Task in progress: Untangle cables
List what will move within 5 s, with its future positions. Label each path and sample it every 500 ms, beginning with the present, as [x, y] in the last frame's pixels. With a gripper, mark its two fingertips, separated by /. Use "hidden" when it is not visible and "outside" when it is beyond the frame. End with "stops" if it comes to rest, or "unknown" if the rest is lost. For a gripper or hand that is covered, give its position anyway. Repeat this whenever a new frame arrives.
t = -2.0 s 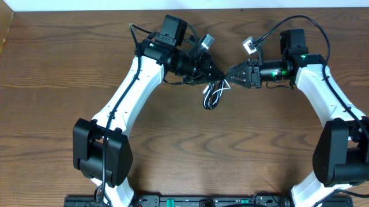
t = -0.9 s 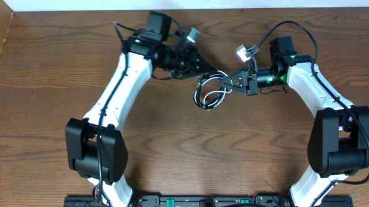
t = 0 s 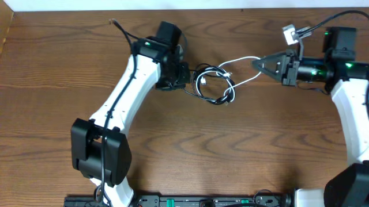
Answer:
black cable: [212, 85] [182, 99] [195, 100] [195, 100] [195, 100] [193, 102] [197, 100] [212, 84] [216, 81] [218, 77] [221, 79]
white cable: [225, 80] [186, 94] [199, 95] [199, 95] [199, 95] [197, 96] [201, 95] [215, 77] [218, 73] [219, 69] [222, 71]
robot's left gripper: [182, 85]/[183, 85] [173, 89]/[176, 89] [169, 95]/[180, 94] [180, 90]/[191, 92] [178, 96]/[186, 99] [179, 100]/[185, 102] [184, 97]/[185, 98] [205, 76]/[206, 76] [211, 72]/[212, 72] [214, 70]/[214, 70] [217, 66]/[218, 66]
robot's right gripper: [254, 64]/[254, 64] [283, 72]/[283, 72] [267, 73]/[277, 76] [266, 73]/[279, 76] [266, 73]/[279, 76] [266, 73]/[279, 76] [262, 72]/[276, 75] [239, 74]/[252, 74] [229, 79]/[245, 82] [227, 77]/[241, 81] [226, 81]/[239, 86]

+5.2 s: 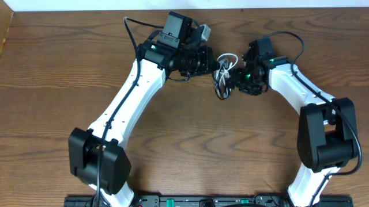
black cable: [223, 81] [211, 89] [211, 89] [211, 89] [211, 89] [208, 87] [204, 86] [205, 90] [215, 87] [218, 84] [194, 86]
white cable: [224, 72] [212, 84] [212, 84] [212, 84] [212, 84] [210, 84] [209, 84] [210, 89] [222, 88] [229, 89] [204, 101]
robot's left gripper: [218, 65]/[219, 65] [199, 57]/[200, 57] [195, 71]/[203, 71] [185, 75]/[197, 77] [186, 85]/[198, 89] [187, 85]/[188, 85] [195, 82]/[196, 82] [198, 80]/[199, 80] [199, 80]/[200, 80] [198, 79]/[199, 79] [190, 78]/[190, 78]
robot's right gripper: [228, 85]/[241, 90] [237, 93]/[249, 97] [236, 85]/[250, 88] [237, 84]/[252, 87] [237, 84]/[253, 87] [234, 83]/[250, 85] [229, 77]/[243, 79] [225, 76]/[238, 76] [238, 89]/[248, 91] [281, 97]/[290, 101] [298, 102]/[302, 104]

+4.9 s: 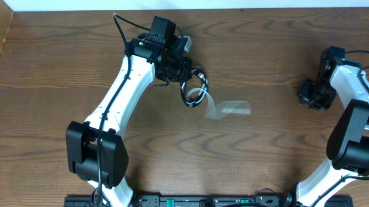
black cable: [194, 86] [196, 87] [205, 86] [203, 91] hidden [237, 111] stops
white cable: [206, 99] [194, 108] [205, 105] [205, 108] [218, 110] [232, 119] [232, 119] [232, 119] [233, 118] stops
robot's left gripper: [189, 76]/[190, 76] [197, 79]/[198, 79] [209, 73]/[210, 73] [202, 78]/[203, 79] [237, 89]/[240, 90] [230, 94]/[243, 99] [215, 104]/[228, 110] [222, 112]/[229, 122] [217, 111]/[223, 120] [224, 104]/[231, 113] [223, 116]/[223, 117]
robot's right gripper: [302, 103]/[307, 105] [260, 87]/[267, 90] [226, 81]/[232, 82] [241, 81]/[249, 84] [286, 70]/[295, 76] [289, 69]/[300, 77] [280, 72]/[293, 79] [278, 73]/[291, 80] [277, 74]/[290, 81] [269, 75]/[283, 81] [268, 76]/[283, 82]

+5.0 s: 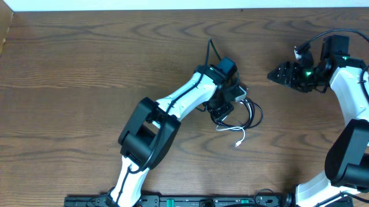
black cable: [239, 113] [235, 104] [232, 99] [226, 100] [220, 100] [211, 100] [203, 104] [207, 102] [223, 98] [239, 94] [230, 96]
white cable: [235, 120] [237, 95] [234, 83] [229, 79] [224, 77] [215, 79] [208, 84] [208, 83] [229, 82] [256, 82] [251, 88]
robot's left gripper: [223, 116]/[223, 117] [229, 75]/[230, 76] [231, 57]/[232, 57] [228, 48]/[229, 48] [228, 44]/[229, 44] [227, 42]/[229, 42] [227, 42]/[229, 42] [225, 41]/[226, 41] [175, 51]/[177, 51] [126, 49]/[127, 48] [156, 53]/[158, 53]
robot's right gripper: [268, 76]/[283, 82] [246, 81]/[263, 84] [238, 84]/[255, 86] [235, 86]/[250, 85] [227, 82]/[239, 82] [212, 87]/[223, 88] [197, 93]/[207, 93] [194, 100]/[205, 103] [229, 94]/[238, 98] [253, 95]/[263, 99] [247, 74]/[256, 74]

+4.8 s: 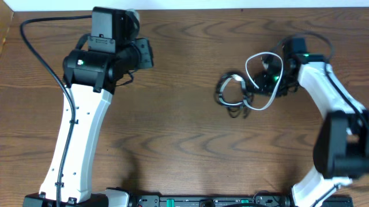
black cable: [234, 95] [224, 97] [224, 97] [224, 97] [224, 97] [224, 97] [221, 101] [214, 89] [211, 82] [211, 87] [213, 87]
white cable: [254, 86] [245, 91] [245, 94] [245, 97] [244, 98] [244, 98] [243, 102] [238, 94] [232, 89] [228, 91] [226, 90]
robot's left gripper: [145, 52]/[146, 51] [171, 59]/[172, 58] [190, 67]/[191, 67] [202, 70]/[205, 71] [209, 79]/[216, 82] [201, 81]/[208, 85] [203, 86]/[204, 86] [204, 66]/[205, 66] [202, 71]/[203, 71] stops
robot's right gripper: [248, 89]/[257, 91] [265, 82]/[279, 85] [293, 85]/[316, 91] [288, 88]/[310, 94] [285, 88]/[307, 94] [282, 88]/[304, 94] [266, 80]/[286, 85] [232, 75]/[248, 76] [222, 77]/[237, 78] [220, 84]/[235, 85] [221, 89]/[236, 89]

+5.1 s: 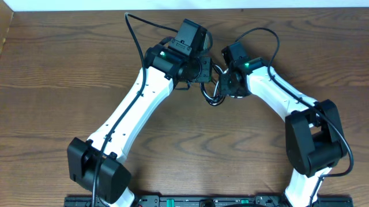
black cable: [214, 86] [216, 84] [214, 86] [212, 92] [213, 99] [211, 105] [203, 103] [200, 101] stops
white cable: [226, 89] [237, 89] [243, 89] [254, 94] [271, 103] [264, 99] stops
robot's left gripper: [202, 72]/[203, 72] [169, 70]/[170, 70] [152, 75]/[153, 75] [116, 78]/[117, 78] [132, 79]/[133, 79] [168, 74]/[181, 74] [168, 74]/[194, 76] [208, 74]/[228, 85] [220, 72]/[239, 84] [233, 78]/[248, 92] [233, 82]/[243, 92]
robot's right gripper: [223, 90]/[237, 90] [243, 94]/[256, 96] [251, 97]/[261, 98] [277, 100]/[283, 101] [261, 93]/[261, 93] [257, 75]/[257, 75] [276, 76]/[282, 79] [277, 77]/[285, 80] stops

